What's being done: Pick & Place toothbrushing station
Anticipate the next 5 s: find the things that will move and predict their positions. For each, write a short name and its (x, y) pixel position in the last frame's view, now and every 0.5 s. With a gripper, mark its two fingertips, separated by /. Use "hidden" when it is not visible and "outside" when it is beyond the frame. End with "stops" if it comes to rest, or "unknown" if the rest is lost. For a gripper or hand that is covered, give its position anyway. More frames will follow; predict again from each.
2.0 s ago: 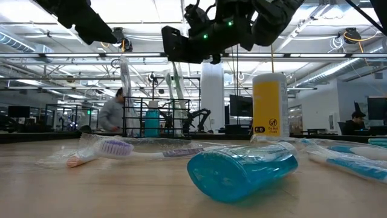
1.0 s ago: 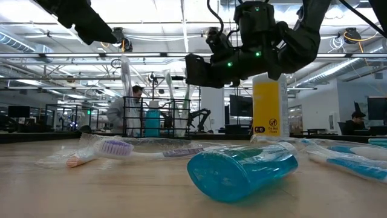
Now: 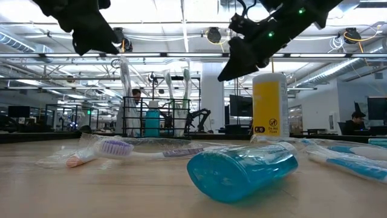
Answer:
orange wrapped toothbrush: (83, 156) (83, 156) (83, 156) (77, 153) (67, 123) (94, 58) (115, 21) (126, 28) (134, 34) (134, 35) (143, 56)
robot's left gripper: (120, 52)/(119, 41) (105, 108)/(113, 97) (103, 152)/(117, 145) (106, 157)/(112, 155) (114, 144)/(114, 144) (131, 30)/(131, 30) (122, 12)/(123, 12) (130, 4)/(130, 4) (133, 4)/(133, 4) (134, 17)/(135, 17) (148, 38)/(148, 38)
robot's right gripper: (220, 79)/(226, 78) (220, 81)/(226, 79) (210, 67)/(218, 67) (210, 67)/(217, 67) (210, 67)/(218, 68) (213, 72)/(220, 72) (211, 69)/(219, 70) stops

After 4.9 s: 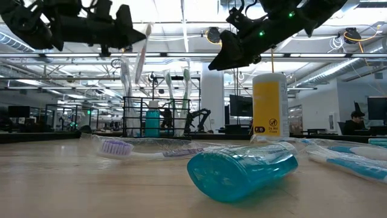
orange wrapped toothbrush: (143, 54) (146, 64) (143, 69) (140, 68) (139, 74) (138, 82) (138, 95) (138, 107) stops
robot's left gripper: (145, 34)/(145, 34) (151, 45)/(151, 45) (146, 49)/(147, 49) (140, 47)/(141, 47) (139, 58)/(140, 58) (138, 62)/(140, 62) (138, 36)/(147, 36) (139, 35)/(147, 38) (139, 40)/(142, 39) (133, 68)/(136, 65) (136, 86)/(138, 81)

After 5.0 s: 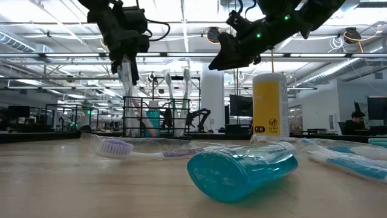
robot's left gripper: (136, 86)/(138, 81) (128, 90)/(129, 86) (132, 81)/(133, 78) (138, 60)/(141, 55) (121, 38)/(126, 32) (111, 66)/(118, 61) (108, 70)/(116, 64) (107, 79)/(116, 71) (112, 88)/(121, 79) (118, 85)/(126, 76) (119, 87)/(128, 78)
robot's right gripper: (211, 67)/(218, 68) (211, 68)/(219, 69) (211, 68)/(219, 69) (206, 67)/(212, 71) (204, 65)/(210, 71) (201, 58)/(207, 64) (200, 54)/(205, 59) stops

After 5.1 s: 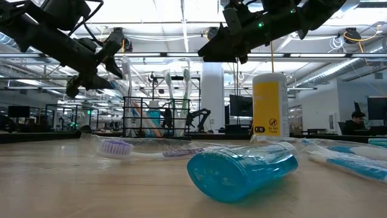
orange wrapped toothbrush: (139, 110) (139, 110) (138, 104) (136, 97) (135, 95) (137, 86) (138, 96) stops
robot's left gripper: (119, 87)/(128, 78) (121, 86)/(125, 83) (125, 81)/(126, 80) (132, 67)/(132, 67) (133, 63)/(133, 63) (139, 49)/(139, 48) (146, 58)/(146, 58) (148, 63)/(148, 62) (145, 61)/(150, 59) (121, 62)/(128, 58) (110, 77)/(118, 71)

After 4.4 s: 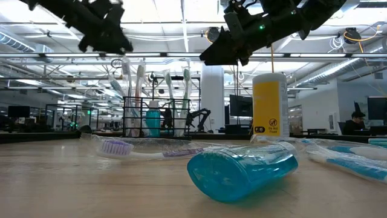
blue wrapped toothbrush: (130, 105) (131, 107) (131, 108) (132, 109) (132, 104) (133, 98) (134, 93) (135, 93) (138, 96) stops
robot's left gripper: (127, 54)/(135, 49) (109, 76)/(118, 72) (111, 87)/(120, 83) (114, 86)/(117, 85) (123, 78)/(123, 77) (125, 56)/(125, 56) (136, 55)/(136, 55) (141, 54)/(141, 54) (151, 59)/(151, 59) (151, 59)/(153, 57) (156, 27)/(157, 21)

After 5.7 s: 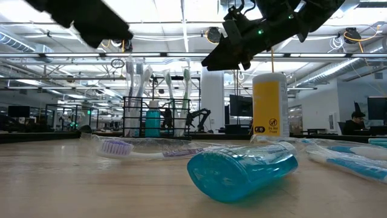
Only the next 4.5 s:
purple wrapped toothbrush: (156, 150) (156, 150) (157, 149) (166, 149) (170, 144) (160, 102) (125, 66) (129, 44) (140, 50) (138, 61)
robot's left gripper: (133, 35)/(129, 26) (94, 99)/(77, 93) (95, 144)/(81, 145) (107, 147)/(97, 148) (112, 149)/(111, 149) (115, 68)/(115, 68) (122, 4)/(122, 4) outside (136, 4)/(136, 4) (137, 22)/(137, 22)
robot's right gripper: (203, 63)/(208, 68) (203, 63)/(209, 68) (202, 61)/(207, 67) (202, 60)/(207, 66) (203, 62)/(208, 68) (203, 59)/(207, 65) (203, 55)/(207, 62) stops

